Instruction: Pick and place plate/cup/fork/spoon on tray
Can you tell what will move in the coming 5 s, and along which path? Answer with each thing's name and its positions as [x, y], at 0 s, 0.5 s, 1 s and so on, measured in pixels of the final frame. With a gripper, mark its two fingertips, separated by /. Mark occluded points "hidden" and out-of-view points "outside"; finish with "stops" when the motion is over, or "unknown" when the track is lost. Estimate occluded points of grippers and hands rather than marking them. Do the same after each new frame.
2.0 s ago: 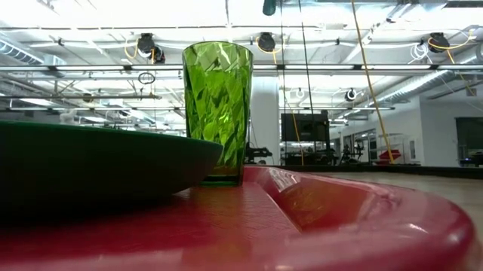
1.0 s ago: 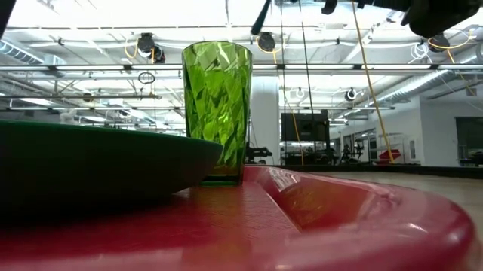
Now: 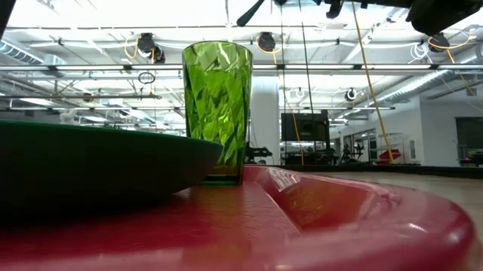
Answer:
teal utensil: [250, 14] [252, 19] [251, 22] [250, 21] [240, 17] [219, 8] [170, 18] [102, 42] [34, 65] hidden hidden
robot's left gripper: outside outside outside outside outside outside [220, 3]/[221, 3] [160, 40]/[161, 40] outside outside outside
robot's right gripper: outside outside outside outside outside/[280, 0] outside outside outside outside outside outside

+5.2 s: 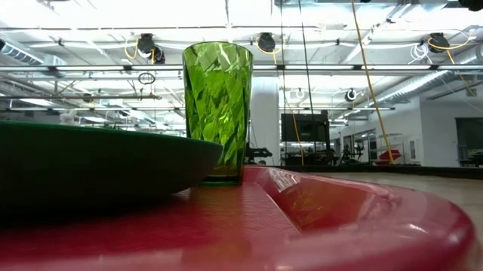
robot's left gripper: outside outside outside outside [97, 39]/[98, 39] [146, 13]/[146, 13] [194, 12]/[194, 12] [201, 22]/[201, 22] [177, 42]/[177, 42] [157, 53]/[156, 52] [153, 68]/[152, 67]
robot's right gripper: outside outside outside outside outside outside outside [334, 3]/[334, 3] [346, 27]/[346, 27] [363, 40]/[363, 40] [367, 61]/[367, 61]

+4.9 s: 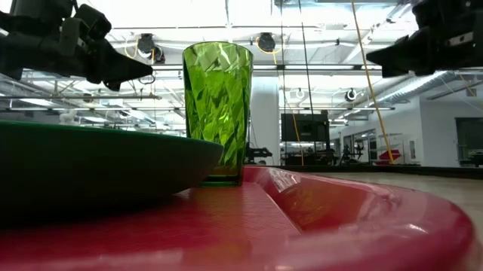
robot's left gripper: [153, 68]/[152, 67] [153, 68]/[153, 67] [153, 68]/[153, 67] [154, 58]/[153, 57] [153, 52]/[152, 51] [153, 51]/[152, 50] [153, 46]/[152, 45] [152, 43]/[151, 42] [147, 64]/[146, 63] [139, 52]/[139, 52] [128, 39]/[127, 38]
robot's right gripper: [368, 53]/[368, 53] [370, 60]/[370, 60] [373, 72]/[373, 72] [381, 49]/[381, 49] [389, 40]/[389, 40] [389, 48]/[389, 48] [388, 69]/[388, 69] [388, 63]/[388, 63] [387, 46]/[387, 46] stops

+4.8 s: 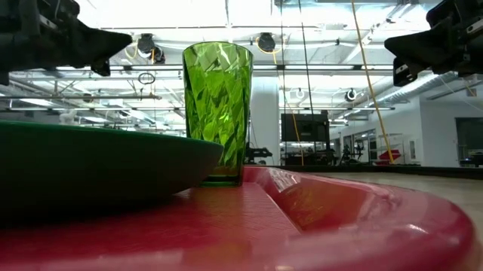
robot's left gripper: [130, 36]/[130, 36] [126, 44]/[126, 43] [118, 64]/[118, 64] [115, 82]/[115, 82] [109, 59]/[109, 59] [112, 60]/[112, 60] stops

